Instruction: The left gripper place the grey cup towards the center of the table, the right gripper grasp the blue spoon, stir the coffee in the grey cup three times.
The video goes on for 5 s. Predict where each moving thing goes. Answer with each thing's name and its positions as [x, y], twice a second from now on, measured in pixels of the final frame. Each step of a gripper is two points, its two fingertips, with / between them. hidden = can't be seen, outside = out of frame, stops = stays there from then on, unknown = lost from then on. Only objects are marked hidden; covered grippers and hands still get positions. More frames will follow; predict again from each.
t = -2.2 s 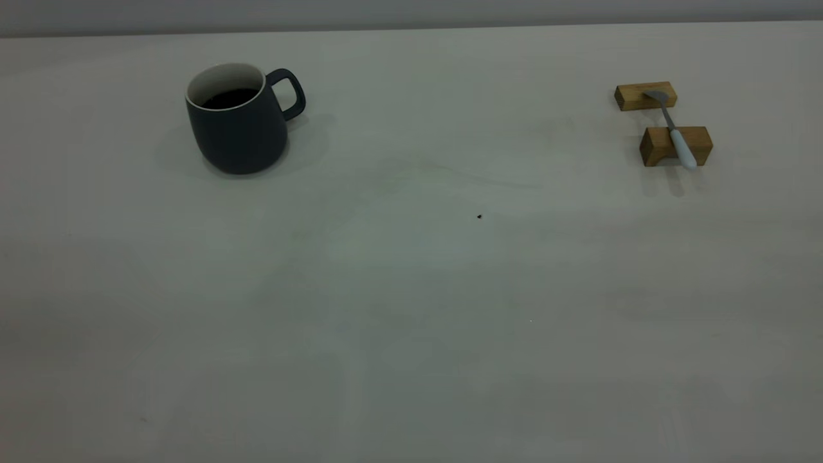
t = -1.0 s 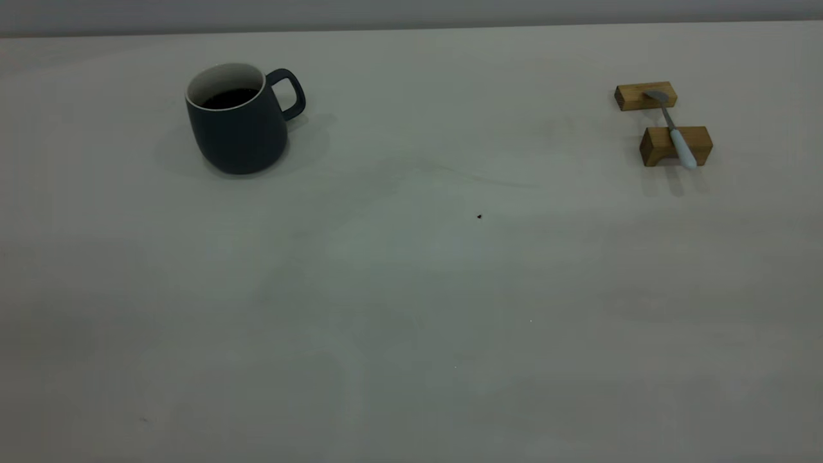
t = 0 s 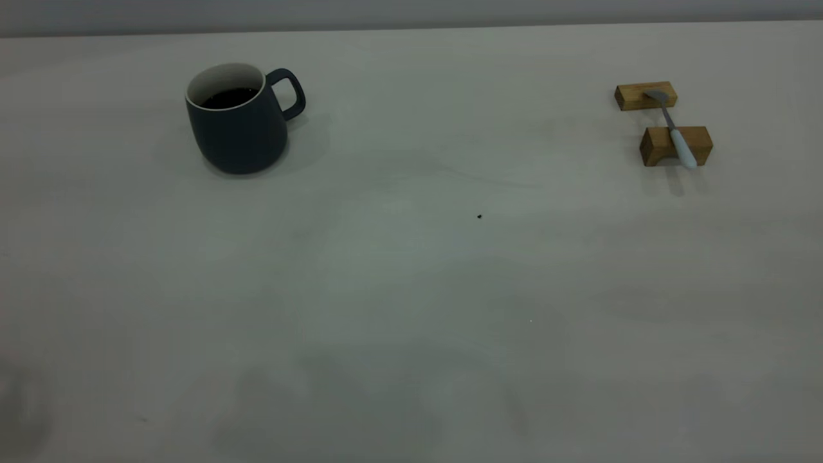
dark grey cup of coffee: [242, 118] [242, 118] [242, 118] [242, 118] [250, 119] [335, 129] [423, 143] [462, 149] stops
robot's left gripper: outside outside outside/[56, 13] [171, 58]/[168, 100] [204, 86]/[190, 127] [286, 100]/[271, 142] [384, 116]/[373, 161] [419, 120]/[410, 166] [308, 2]/[329, 35] outside outside

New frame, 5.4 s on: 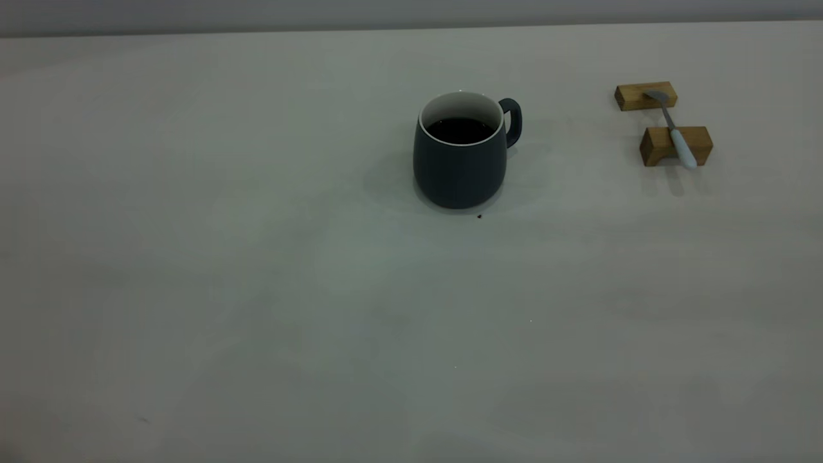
robot's right gripper: outside outside outside outside outside outside outside [745, 53]/[807, 58] [694, 116]/[748, 117] [666, 148]/[716, 144] [657, 159]/[707, 156]

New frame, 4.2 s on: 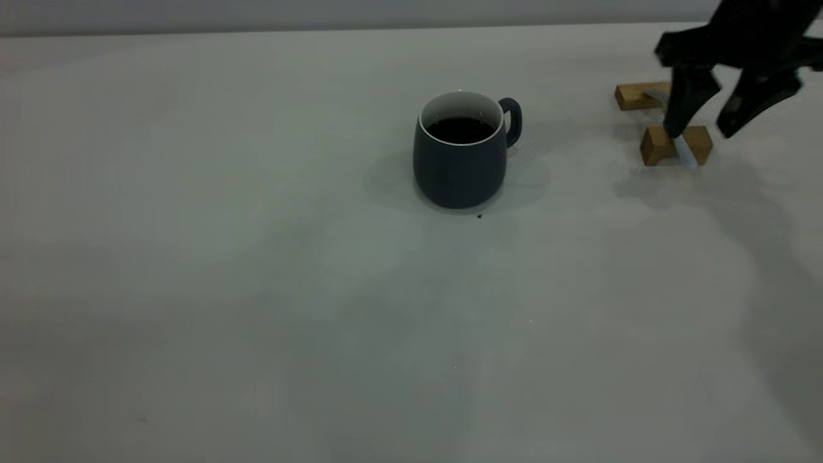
spoon with light blue handle: [673, 129] [673, 129] [673, 129] [673, 129] [679, 128] [683, 103] [628, 41] [477, 50] hidden [467, 31] [460, 84]
robot's right gripper: [672, 130]/[724, 129] [663, 145]/[713, 141] [656, 167]/[704, 164] [654, 166]/[700, 164] [653, 175]/[697, 172] [682, 163]/[691, 162] [595, 79]/[604, 81] [452, 72]/[460, 82] outside outside [430, 58]/[429, 65]

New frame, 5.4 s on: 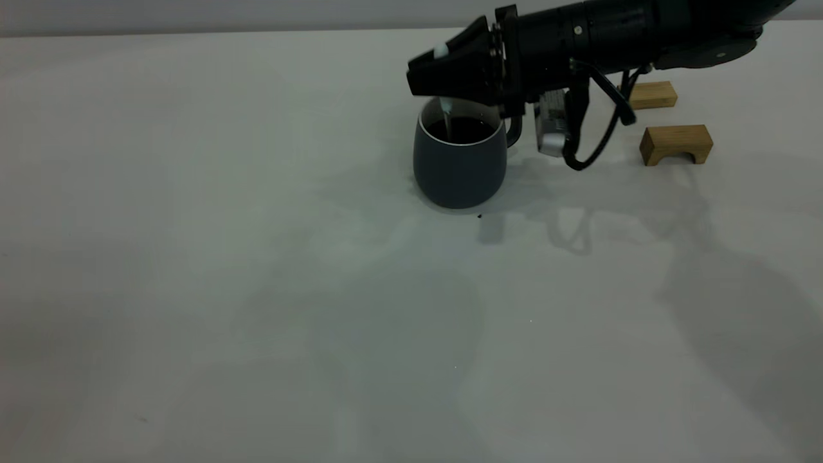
spoon with light blue handle: [447, 114] [459, 102] [482, 117] [461, 101] [459, 96] [463, 94] [467, 91] [467, 108] [468, 125] [459, 127] [448, 125]
robot's right gripper: [414, 75]/[413, 81] [427, 64]/[424, 70] [450, 81]/[450, 88] [413, 51]/[411, 58] [454, 61]/[453, 68] [406, 62]/[405, 69] [437, 51]/[435, 58] [461, 78]/[461, 85] [463, 93]/[469, 117] [505, 58]/[552, 109] outside

